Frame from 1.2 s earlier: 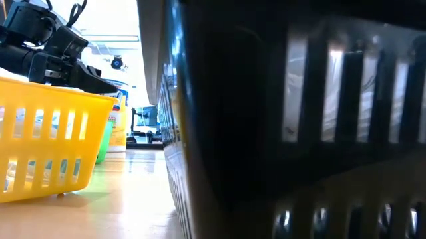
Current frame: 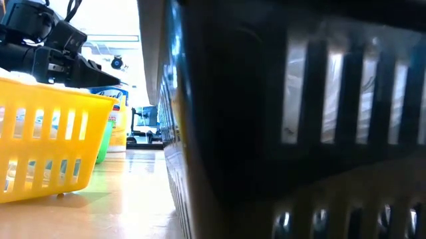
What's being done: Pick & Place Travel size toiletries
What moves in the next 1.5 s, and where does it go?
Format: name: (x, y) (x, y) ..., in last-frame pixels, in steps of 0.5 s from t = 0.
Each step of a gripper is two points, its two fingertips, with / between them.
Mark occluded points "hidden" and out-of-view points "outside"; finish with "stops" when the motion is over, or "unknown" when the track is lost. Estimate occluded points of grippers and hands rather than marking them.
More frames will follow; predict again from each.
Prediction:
robot's left gripper: (120, 82)/(120, 82) (125, 69)/(125, 69) (127, 77)/(127, 77) (122, 75)/(122, 75)
robot's right gripper: outside (322, 41)/(322, 41) (319, 69)/(319, 69) (335, 58)/(335, 58)

